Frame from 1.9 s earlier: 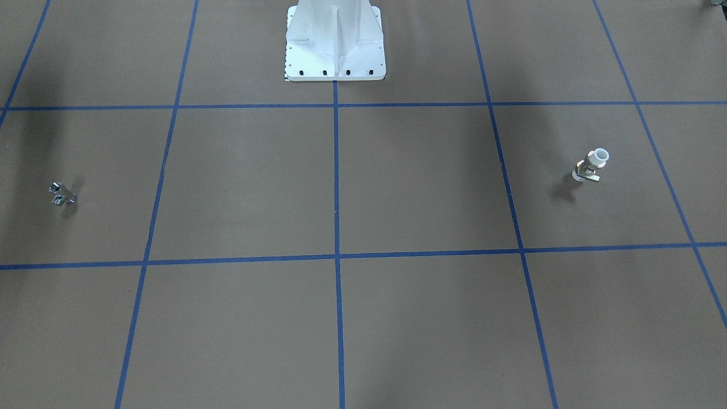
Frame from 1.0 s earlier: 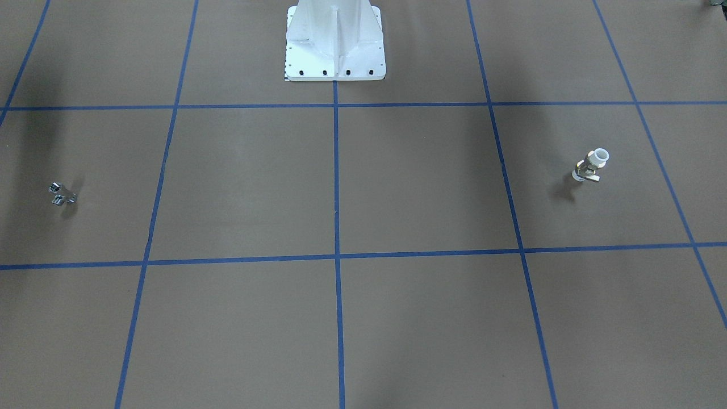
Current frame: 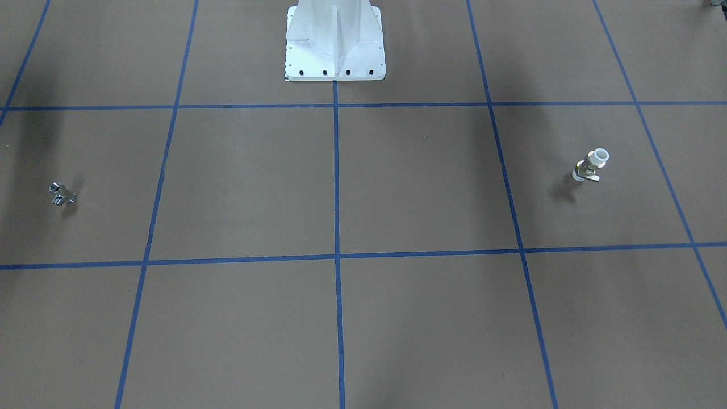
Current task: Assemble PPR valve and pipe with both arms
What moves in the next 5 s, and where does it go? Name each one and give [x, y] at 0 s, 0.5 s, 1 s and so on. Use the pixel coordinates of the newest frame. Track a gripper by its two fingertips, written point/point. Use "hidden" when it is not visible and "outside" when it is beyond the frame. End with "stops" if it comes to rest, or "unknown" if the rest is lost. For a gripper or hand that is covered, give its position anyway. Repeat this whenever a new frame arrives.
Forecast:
robot's left gripper: outside outside outside outside/[698, 129] [679, 160]/[638, 154] [633, 167]/[594, 162] [624, 165]/[585, 159] [619, 159]/[584, 153] stops

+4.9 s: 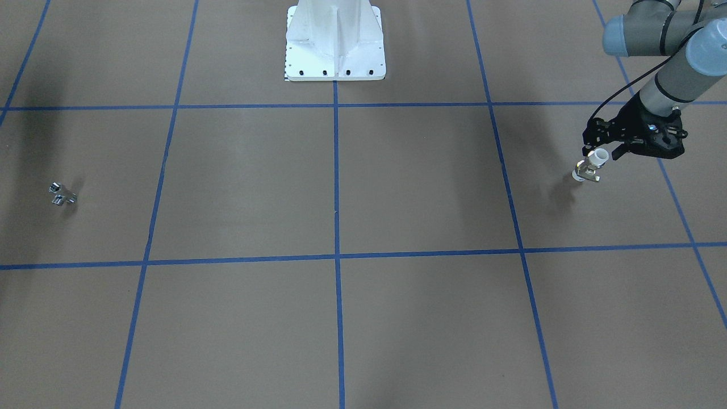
white PPR valve: [591, 166] [584, 164] [577, 163] [570, 161] [481, 176] [398, 193] [356, 230] [347, 234] [340, 233] stops
robot's left gripper: [614, 159]/[586, 155] [612, 159]/[587, 156] [605, 158]/[591, 156] [587, 152]/[573, 150] [504, 159]/[488, 159] [409, 181]/[392, 181] [368, 216]/[351, 218] [355, 224]/[339, 226] [349, 223]/[332, 225] stops

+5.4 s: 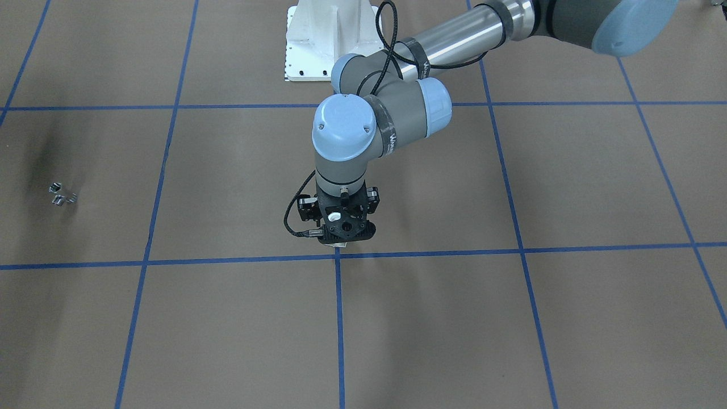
small chrome pipe fitting: [62, 194] [62, 194] [62, 194] [62, 194] [62, 194] [62, 194] [62, 194] [71, 198] [88, 205] [106, 212] [154, 218]
robot's left gripper: [355, 218]/[322, 221] [365, 210]/[328, 212] [443, 191]/[407, 190] [463, 190]/[427, 188] [464, 190]/[428, 188] [465, 190]/[428, 188] [465, 190]/[429, 188] [465, 190]/[429, 188] [465, 190]/[429, 188] [480, 188]/[444, 186] [522, 187]/[485, 184]
robot's right gripper: outside outside [50, 172]/[3, 177] [73, 173]/[30, 178] [80, 187]/[40, 191] [80, 188]/[41, 191] [80, 187]/[45, 190] [72, 188]/[58, 189] [78, 185]/[66, 186] [104, 197]/[91, 199] [162, 217]/[148, 217]

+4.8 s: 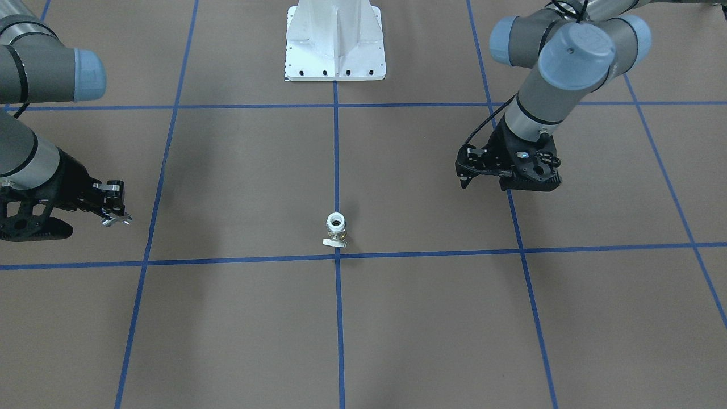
small chrome pipe fitting: [115, 216] [196, 220] [277, 223] hidden hidden hidden hidden hidden hidden hidden hidden
robot's left gripper: [503, 187]/[466, 184] [536, 187]/[499, 183] [541, 184]/[506, 180] stops
robot's right gripper: [127, 208]/[114, 209] [218, 223]/[203, 222] [308, 219]/[294, 217] [336, 210]/[322, 208] [340, 208]/[327, 206] [342, 209]/[329, 207] [346, 211]/[333, 209] stops

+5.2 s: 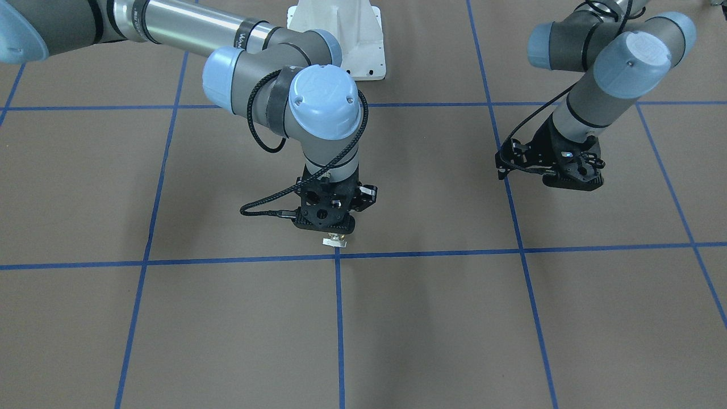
robot's right gripper: [347, 214]/[333, 212] [342, 215]/[328, 213] [342, 214]/[329, 212] [344, 214]/[331, 212] [342, 214]/[329, 212] [341, 214]/[328, 212] [342, 214]/[329, 212] [341, 215]/[328, 213] [349, 218]/[321, 214] [352, 218]/[320, 214] [348, 214]/[313, 209]

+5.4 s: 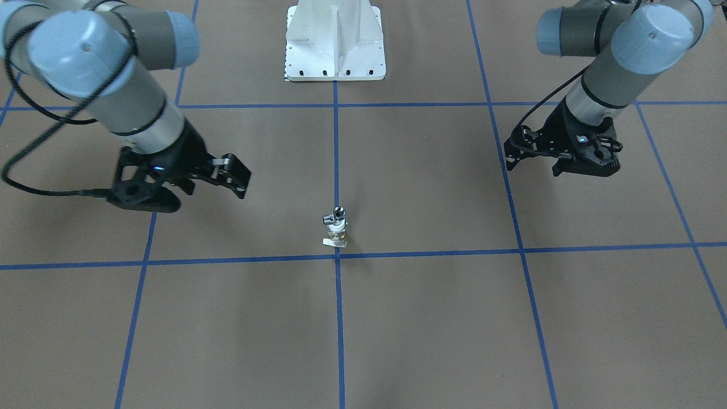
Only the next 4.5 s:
robot's left gripper: [554, 173]/[511, 167] [607, 159]/[563, 153] [703, 158]/[656, 147] [726, 159]/[681, 146] outside/[684, 142] stops
robot's right gripper: [247, 194]/[201, 190] [73, 189]/[21, 193] outside outside outside stops

